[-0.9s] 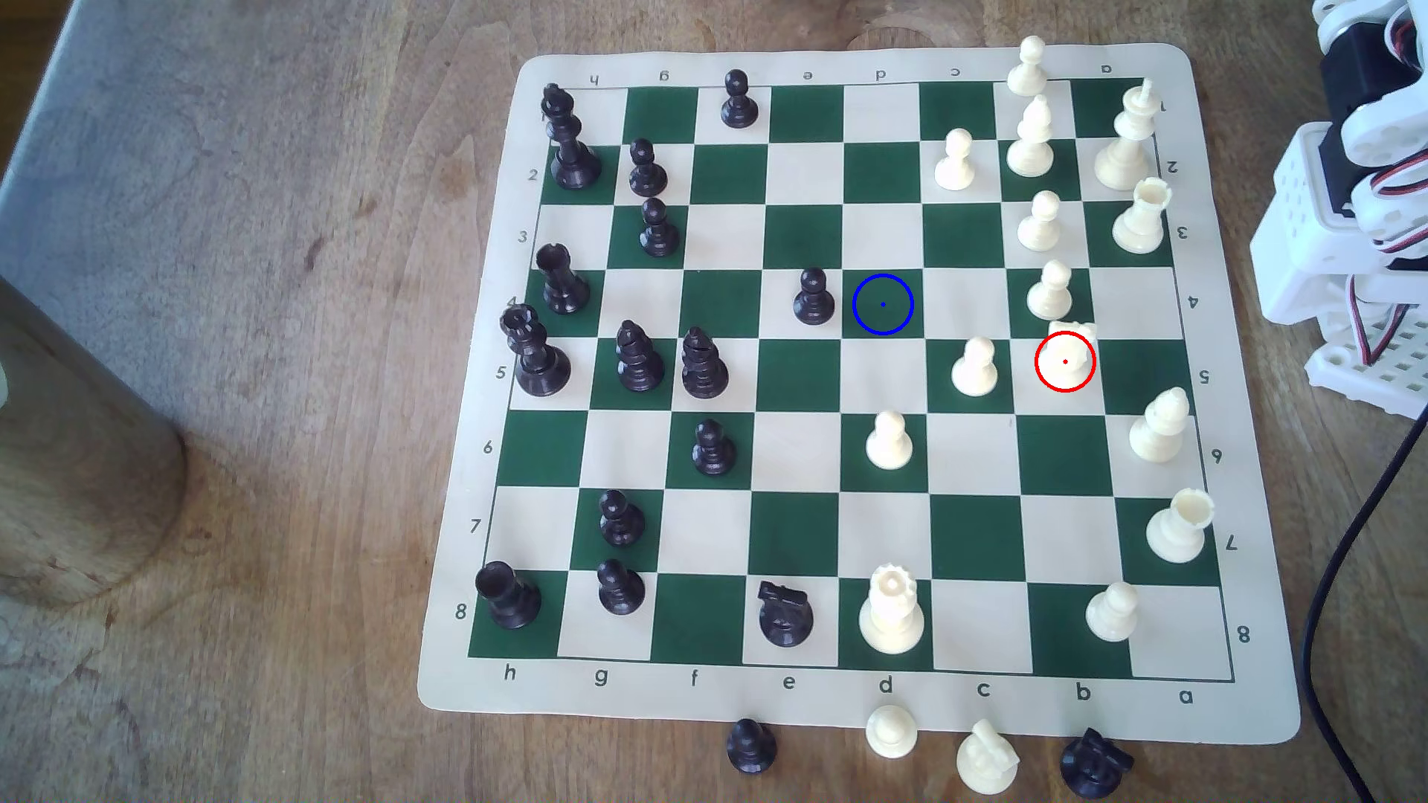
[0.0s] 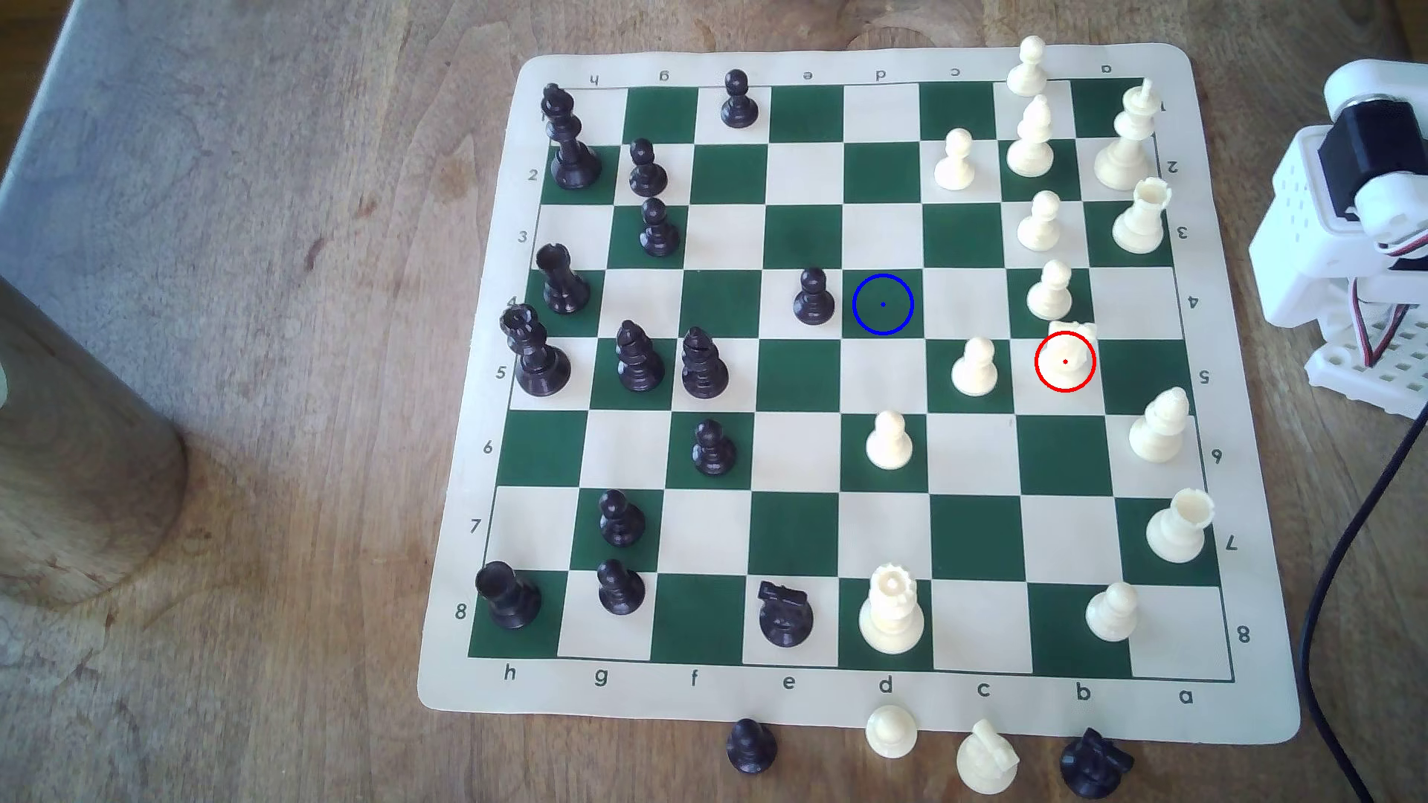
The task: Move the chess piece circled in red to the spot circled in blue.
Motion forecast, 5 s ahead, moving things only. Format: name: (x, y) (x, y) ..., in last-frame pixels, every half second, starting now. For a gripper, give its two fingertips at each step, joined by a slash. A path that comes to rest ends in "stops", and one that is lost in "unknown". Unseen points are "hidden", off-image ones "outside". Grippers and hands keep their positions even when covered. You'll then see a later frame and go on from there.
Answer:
white chess knight: (1067, 355) (1067, 355) (1067, 355) (1067, 355) (1067, 355) (1067, 355) (1071, 356) (1074, 355) (988, 322) (903, 290) (885, 288)
gripper: outside outside (1112, 146)/(1112, 146) (1122, 240)/(1119, 266) (1084, 292)/(1082, 331) (1068, 323)/(1067, 348) (1054, 350)/(1053, 357) (1091, 331)/(1091, 337) (938, 249)/(937, 255) (885, 260)/(883, 265) (887, 270)/(885, 275)

